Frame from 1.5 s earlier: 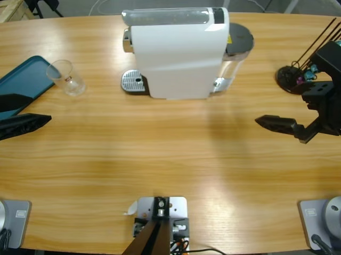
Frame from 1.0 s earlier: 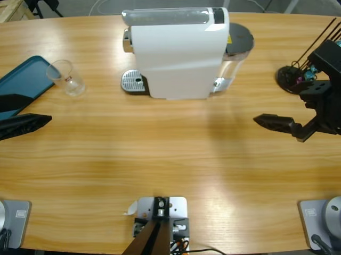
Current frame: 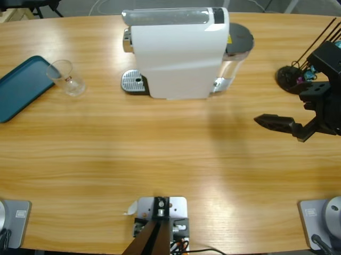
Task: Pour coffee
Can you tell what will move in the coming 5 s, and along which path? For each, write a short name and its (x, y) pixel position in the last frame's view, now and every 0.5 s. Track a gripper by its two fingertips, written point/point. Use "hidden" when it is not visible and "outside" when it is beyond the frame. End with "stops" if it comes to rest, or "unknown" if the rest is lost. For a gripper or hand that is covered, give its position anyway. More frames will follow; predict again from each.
silver coffee machine lid: (166, 17) (166, 17) (166, 17) (166, 17) (166, 17) (166, 16) (166, 13) (172, 8) (197, 6) (202, 5) (202, 5)
robot's left gripper: outside (91, 11)/outside (99, 15)/outside (105, 19)/outside (108, 20)/outside (113, 5)/(113, 5) (114, 8)/(114, 8) outside outside outside outside
robot's right gripper: (267, 120)/(299, 92) (267, 119)/(299, 92) (267, 119)/(299, 92) (267, 119)/(299, 92) (267, 119)/(298, 92) (267, 119)/(298, 93) (267, 118)/(297, 93) (267, 118)/(297, 93) (267, 118)/(296, 93) (271, 116)/(299, 93) outside

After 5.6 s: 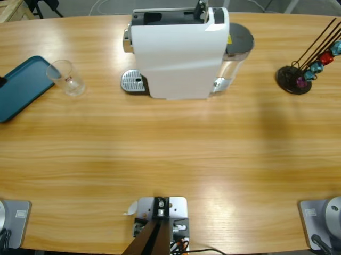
teal coffee capsule: (336, 48) (336, 48) (336, 48) (336, 48) (336, 48) (336, 47) (337, 48) (337, 48) (338, 48) (338, 43) (338, 32)
robot's right gripper: outside outside outside outside outside (337, 48)/outside (338, 50)/outside outside outside outside outside

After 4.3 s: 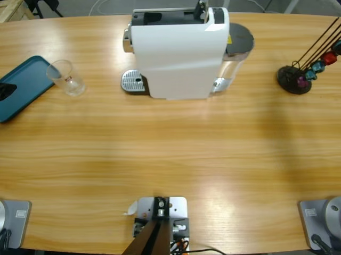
teal coffee capsule: (338, 48) (338, 37) (338, 26) (297, 16) (194, 9) (150, 10) (148, 4) (148, 9) hidden hidden hidden
robot's right gripper: outside outside outside (336, 20)/(336, 20) outside (159, 0)/(159, 0) outside (159, 3)/(159, 3) (155, 18)/outside (154, 25)/outside outside

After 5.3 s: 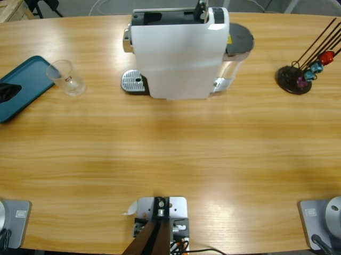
robot's right gripper: outside outside outside outside outside outside outside outside outside outside (136, 5)/(136, 5)

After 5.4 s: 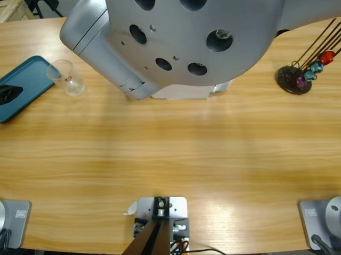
clear glass cup: (66, 78) (66, 78) (66, 78) (67, 78) (68, 78) (69, 77) (80, 77) (100, 77) (111, 75) (122, 73) (128, 71)
robot's left gripper: outside/(6, 95) outside/(20, 93) outside/(31, 66) (23, 74)/(57, 76) (36, 78)/(67, 79) (57, 79)/(66, 79) (72, 80)/(72, 80) (94, 66)/(94, 66) (121, 67)/(121, 67) (116, 59)/(138, 78) (116, 62)/(137, 81)
robot's right gripper: (127, 15)/(141, 6) (143, 25)/outside (234, 117)/(274, 79) (247, 142)/(279, 105) (250, 150)/(280, 114) (245, 149)/(275, 111) (238, 150)/(267, 113) (243, 152)/(272, 114) (256, 152)/(284, 114) (258, 153)/(286, 115) (261, 153)/(288, 116)

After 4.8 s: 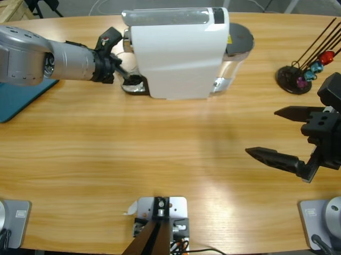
robot's left gripper: (116, 63)/(138, 81) (106, 58)/(129, 78) (79, 81)/(103, 99) (88, 73)/(114, 87) (92, 67)/(118, 80) (34, 65)/(58, 79) (3, 87)/(25, 104) (5, 90)/(27, 106) stops
robot's right gripper: (261, 153)/(288, 116) (261, 154)/(288, 117) (263, 156)/(289, 118) (263, 156)/(290, 118) (263, 155)/(289, 117) (268, 146)/(285, 120) (302, 8)/(302, 8) outside outside outside outside

